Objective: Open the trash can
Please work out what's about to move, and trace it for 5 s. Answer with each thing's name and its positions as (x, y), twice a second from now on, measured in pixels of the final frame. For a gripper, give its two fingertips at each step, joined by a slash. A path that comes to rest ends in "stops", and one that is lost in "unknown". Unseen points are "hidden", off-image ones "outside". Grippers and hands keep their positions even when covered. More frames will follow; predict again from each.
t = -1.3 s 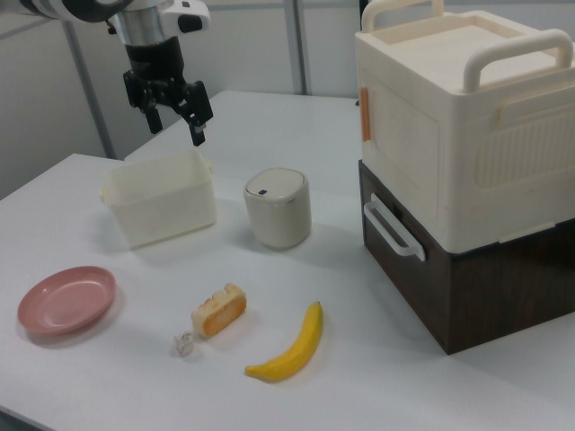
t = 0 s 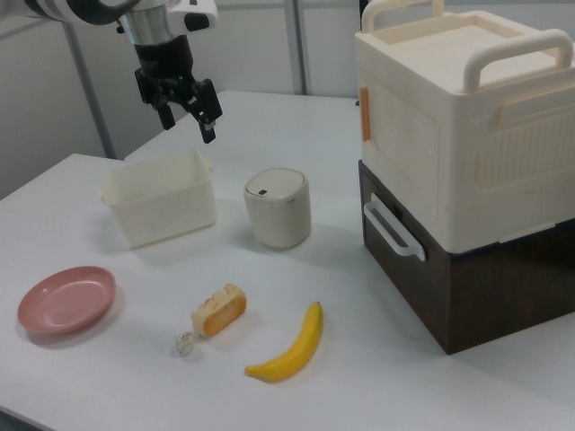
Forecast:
gripper: (210, 139)/(173, 128) (210, 140)/(173, 128) (209, 140)/(173, 128) (208, 141)/(175, 127) (207, 141)/(175, 127) (199, 144)/(181, 135) (200, 147)/(200, 147) (230, 154)/(230, 154) (248, 172)/(248, 171) (257, 181)/(257, 181) (266, 182)/(266, 181)

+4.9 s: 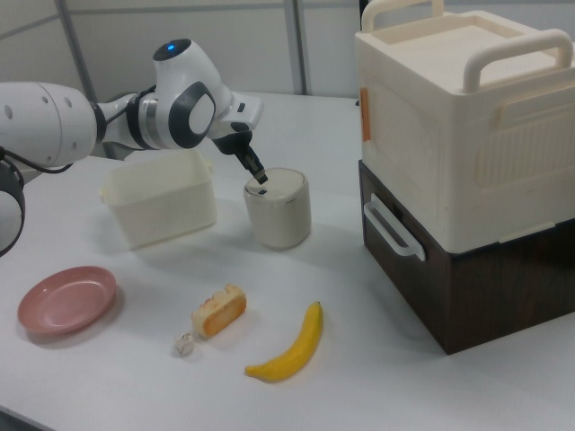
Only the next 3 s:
gripper: (264, 181)/(264, 180) (269, 187)/(269, 187) (269, 184)/(269, 184) (252, 149)/(252, 149) (232, 151)/(232, 150) (215, 150)/(214, 149) (203, 152)/(203, 152)

